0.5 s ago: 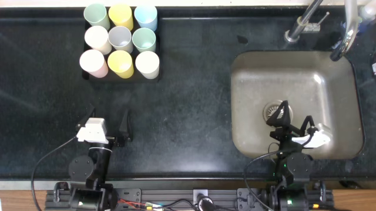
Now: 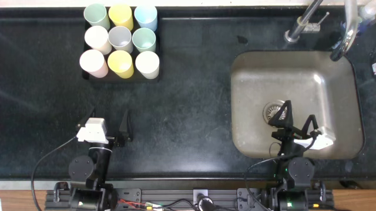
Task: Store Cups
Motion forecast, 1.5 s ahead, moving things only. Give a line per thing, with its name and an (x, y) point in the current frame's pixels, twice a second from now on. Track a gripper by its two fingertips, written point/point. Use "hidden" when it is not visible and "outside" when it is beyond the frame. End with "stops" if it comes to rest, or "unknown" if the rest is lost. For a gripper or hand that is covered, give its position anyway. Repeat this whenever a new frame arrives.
robot's right gripper: (290, 103)/(313, 117) (294, 103)/(318, 118) (267, 107)/(299, 108) (264, 107)/(298, 107)

